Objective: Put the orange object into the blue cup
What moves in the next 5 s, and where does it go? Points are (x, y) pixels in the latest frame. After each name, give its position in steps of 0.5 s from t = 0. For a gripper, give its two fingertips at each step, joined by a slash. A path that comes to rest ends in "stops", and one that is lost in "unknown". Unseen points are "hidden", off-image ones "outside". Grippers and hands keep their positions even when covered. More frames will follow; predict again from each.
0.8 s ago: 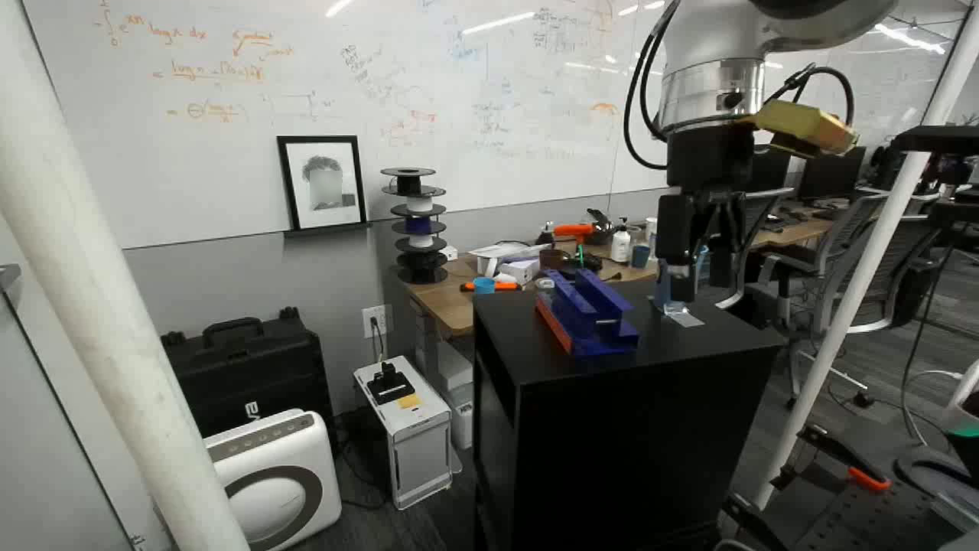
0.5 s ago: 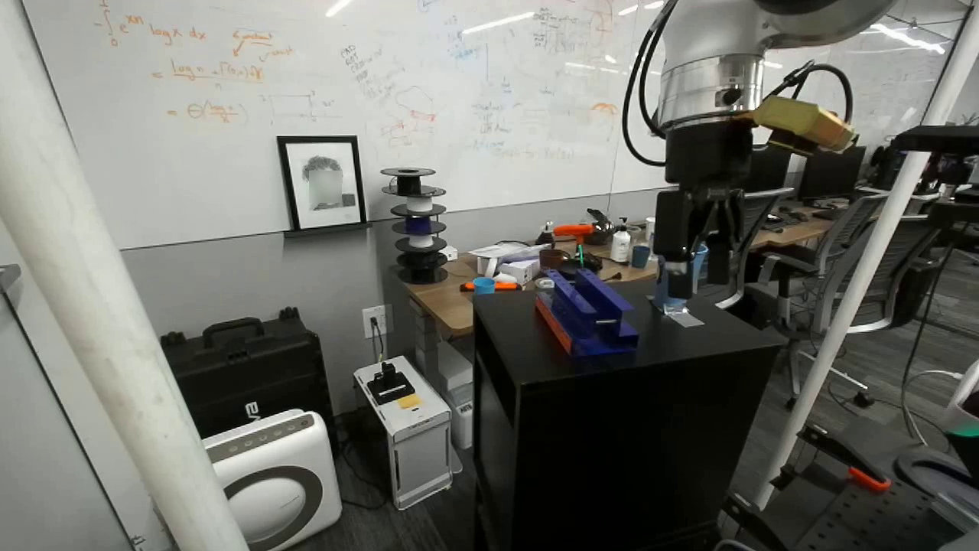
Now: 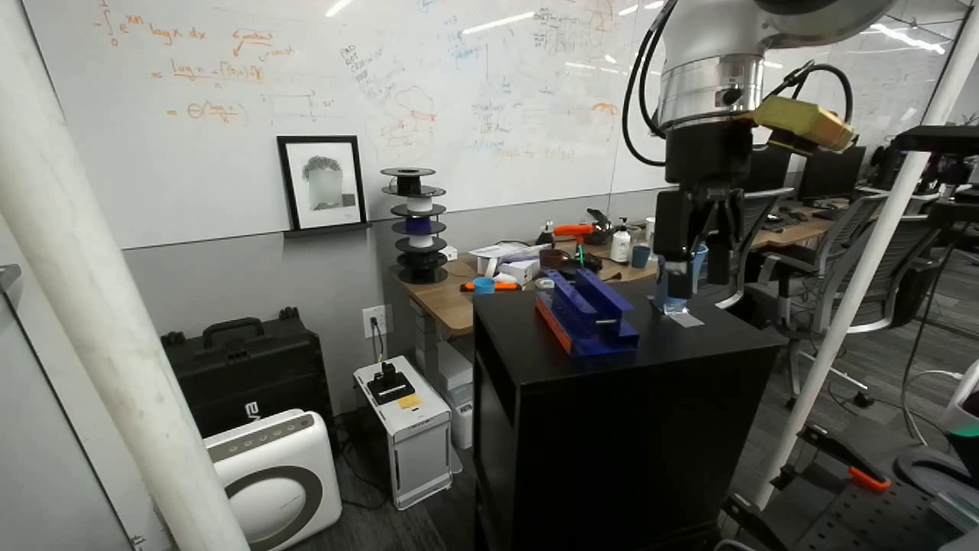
orange T-handle hex key: (578, 246) (578, 246) (578, 246) (578, 246) (578, 246) (578, 246) (578, 246) (578, 246) (577, 239) (579, 219) (594, 152)
gripper: (714, 285)/(678, 298) (714, 285)/(678, 298) (714, 277)/(682, 295) (703, 194)/(686, 215) (661, 180)/(646, 196) (598, 194)/(581, 208) (589, 218)/(573, 230) (580, 239)/(569, 248) (574, 243)/(571, 246) (575, 222)/(572, 224) (589, 149)/(585, 152)

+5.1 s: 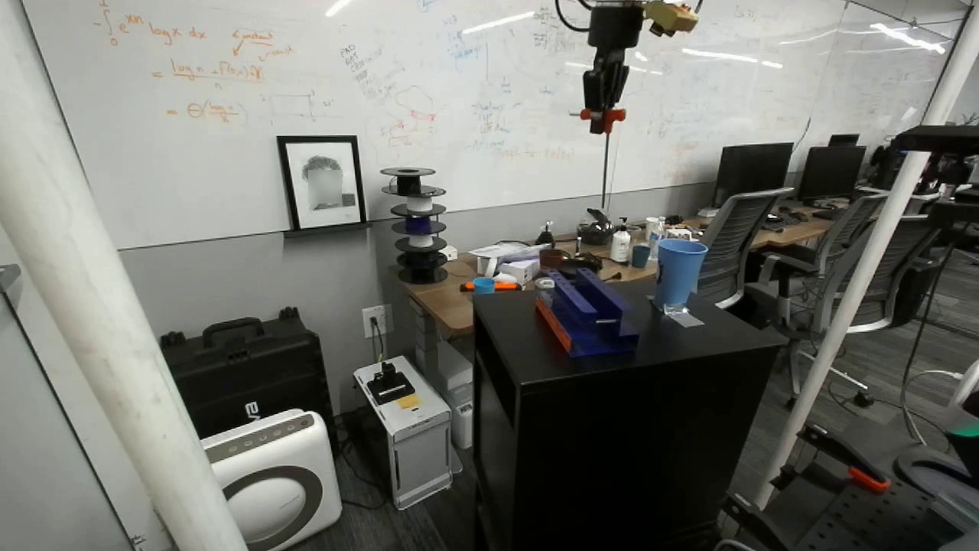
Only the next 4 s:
orange T-handle hex key: (606, 133) (665, 161) (685, 188) (691, 178) (713, 162) (713, 183) (713, 204) (707, 231) (698, 260)
gripper: (602, 133)/(598, 136) (662, 160)/(657, 162) (682, 185)/(676, 188) (690, 175)/(687, 176) (712, 160)/(709, 161) (727, 175)/(724, 177) (717, 197)/(714, 199) (711, 205)/(695, 211) (725, 151)/(692, 159)

